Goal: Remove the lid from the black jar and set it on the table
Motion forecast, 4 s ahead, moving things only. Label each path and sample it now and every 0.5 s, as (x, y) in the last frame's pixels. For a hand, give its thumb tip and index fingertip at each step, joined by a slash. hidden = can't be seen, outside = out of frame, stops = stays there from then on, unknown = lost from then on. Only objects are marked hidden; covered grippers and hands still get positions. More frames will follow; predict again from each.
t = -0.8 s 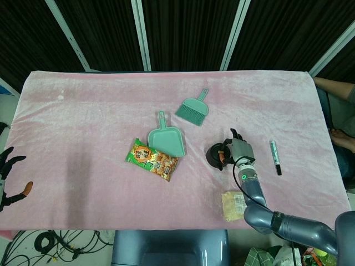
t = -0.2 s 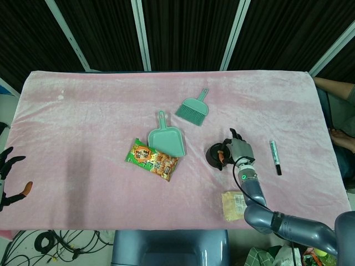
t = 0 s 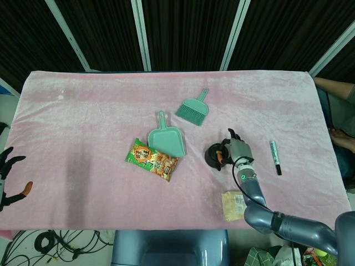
round black lid: (219, 152) (216, 152) (222, 144) (242, 137) (246, 135) (244, 139) stops
right robot hand: (218, 151)/(221, 148) (215, 151)/(218, 148) (222, 142)/(224, 139) (242, 136)/(244, 133) (246, 134)/(248, 131) (244, 138)/(246, 135) (243, 142)/(249, 128) (256, 147)/(264, 115) (271, 153)/(278, 116)

